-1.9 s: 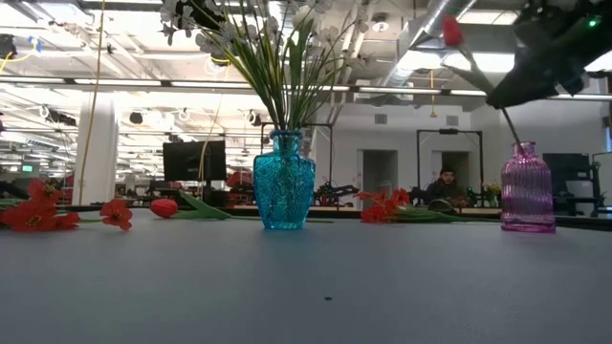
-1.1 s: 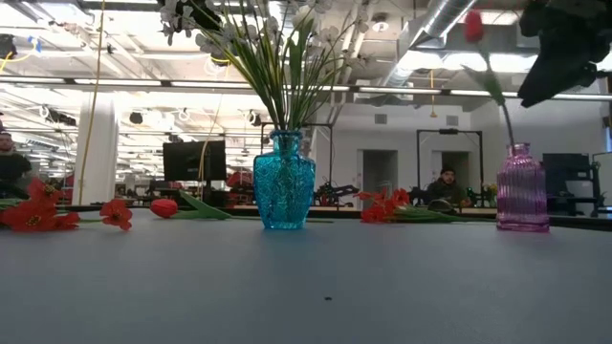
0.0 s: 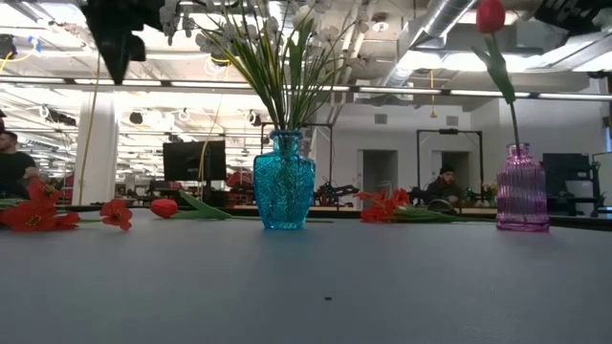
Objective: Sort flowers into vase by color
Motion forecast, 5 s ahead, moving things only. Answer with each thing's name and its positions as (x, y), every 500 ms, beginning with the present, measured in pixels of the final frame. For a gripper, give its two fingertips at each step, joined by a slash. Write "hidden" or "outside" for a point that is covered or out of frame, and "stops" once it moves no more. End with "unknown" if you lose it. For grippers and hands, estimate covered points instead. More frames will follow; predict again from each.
bunch of red flowers: (46, 211) (46, 211) (46, 211) (43, 211) (35, 211) (52, 201) (129, 170) (157, 144) (184, 116) hidden hidden
robot's left gripper: (116, 81)/(112, 73) (127, 111)/(126, 106) (52, 166)/(42, 160) (74, 186)/(54, 183) (55, 204)/(34, 197) (44, 218)/(39, 217) (87, 176)/(87, 176) (95, 143)/(95, 143) (149, 107)/(149, 107) (251, 10)/(251, 10) outside

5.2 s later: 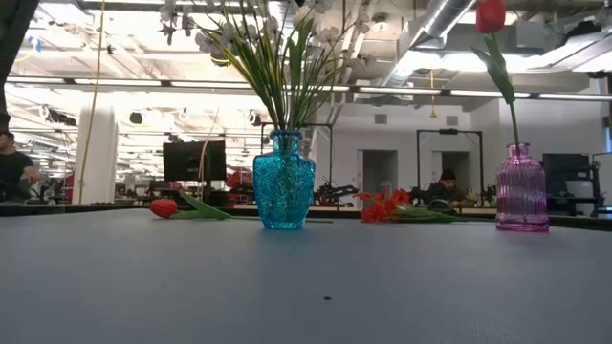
bunch of red flowers: hidden hidden hidden hidden hidden (513, 5) (509, 16) (500, 35) (492, 48) (464, 75) (465, 69)
robot's left gripper: outside outside outside outside outside (223, 15)/(224, 6) (217, 11)/(218, 1) stops
robot's right gripper: outside outside outside outside outside (495, 20)/(495, 21) (499, 41)/(499, 42) (485, 62)/(486, 63) (488, 70)/(488, 71) (470, 105)/(470, 106) (468, 103)/(471, 107)

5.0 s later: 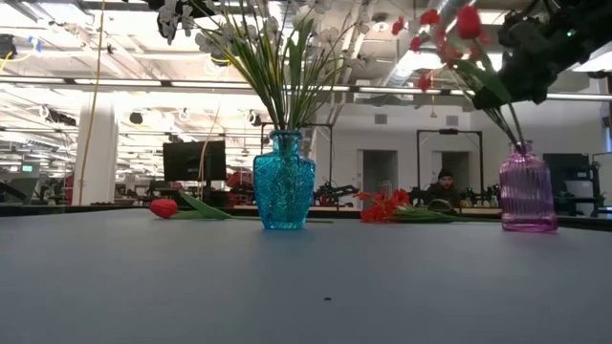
red tulip: (493, 82) (539, 75) (537, 75) stops
bunch of red flowers: (465, 69) (518, 55) (519, 59) (520, 63) stops
red tulip: (203, 210) (203, 210) (203, 210) (203, 210) (201, 210) (195, 210) (187, 163) (204, 75) hidden hidden hidden
robot's left gripper: (218, 10)/outside (218, 10)/outside (221, 73)/(223, 65) (222, 142)/(224, 138) (234, 201)/(233, 201) (227, 222)/(225, 222) (213, 179)/(213, 179) (232, 54)/(232, 54) outside outside outside
robot's right gripper: (468, 103)/(471, 107) (513, 82)/(515, 100) (568, 65)/(568, 82) (549, 1)/(549, 24) outside outside outside outside outside outside outside

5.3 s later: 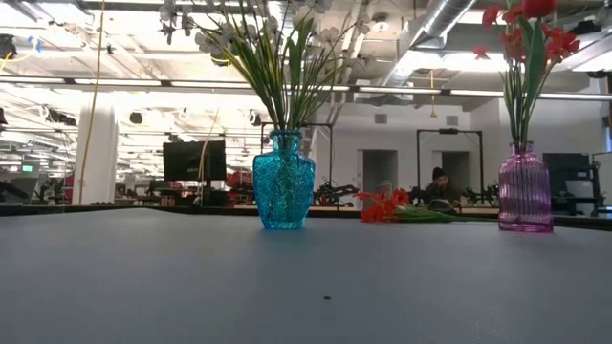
red tulip: hidden hidden hidden hidden (510, 29) (506, 40) (500, 54) (497, 65) (499, 71) (502, 74) (502, 75)
robot's left gripper: outside outside outside outside outside (287, 1)/outside outside outside stops
robot's right gripper: outside outside outside outside outside (459, 42)/(460, 42) (467, 38)/(468, 38) (475, 53)/(476, 54) (480, 57)/(481, 58) (484, 64)/(484, 65) (483, 72)/(483, 73)

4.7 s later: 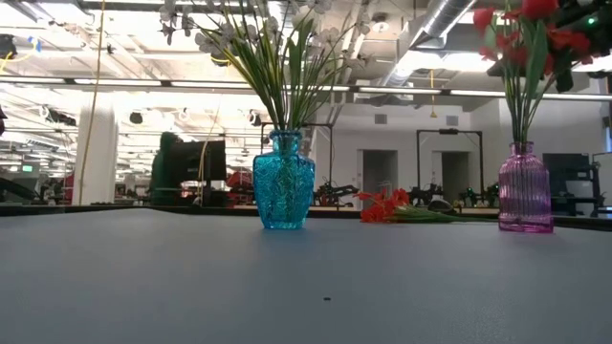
red tulip: (503, 75) (498, 78) (485, 90) stops
bunch of red flowers: (406, 210) (406, 210) (406, 210) (406, 210) (406, 210) (406, 210) (406, 210) (406, 210) (406, 210) (406, 213) (400, 163)
robot's right gripper: (484, 70)/(485, 71) (481, 69)/(484, 75) (490, 51)/(495, 65) (509, 2)/(513, 17) (469, 12)/(479, 21) (423, 90)/(435, 96) (415, 162)/(427, 165) (434, 192)/(437, 195) (419, 196)/(419, 197) (421, 223)/(421, 221) (410, 196)/(411, 196)

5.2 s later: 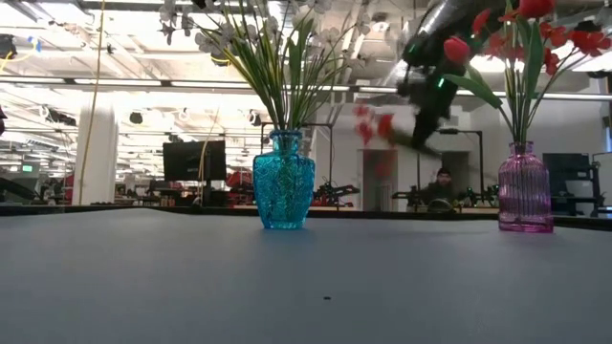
bunch of red flowers: (533, 65) (533, 65) (533, 65) (533, 65) (533, 65) (533, 65) (531, 65) (534, 65) (547, 65) stops
red tulip: (485, 92) (485, 92) (485, 92) (485, 92) (485, 92) (485, 92) (485, 92) (491, 92) (506, 91) stops
bunch of red flowers: (397, 139) (465, 34) (507, 33) (518, 32) (528, 37) (531, 40) (527, 60) (526, 62) (527, 65) (524, 66) (521, 67)
pink ribbed glass vase: (525, 191) (525, 191) (525, 191) (525, 191) (525, 191) (525, 191) (525, 191) (529, 191) (544, 191) stops
robot's right gripper: (408, 153)/(408, 153) (458, 50)/(458, 50) (507, 26)/(508, 27) (536, 33)/(537, 34) (526, 33)/(526, 34) (525, 34)/(526, 35) (516, 52)/(517, 53) (515, 64)/(516, 65) (514, 61)/(515, 63) (514, 57)/(515, 63) (521, 47)/(524, 64)

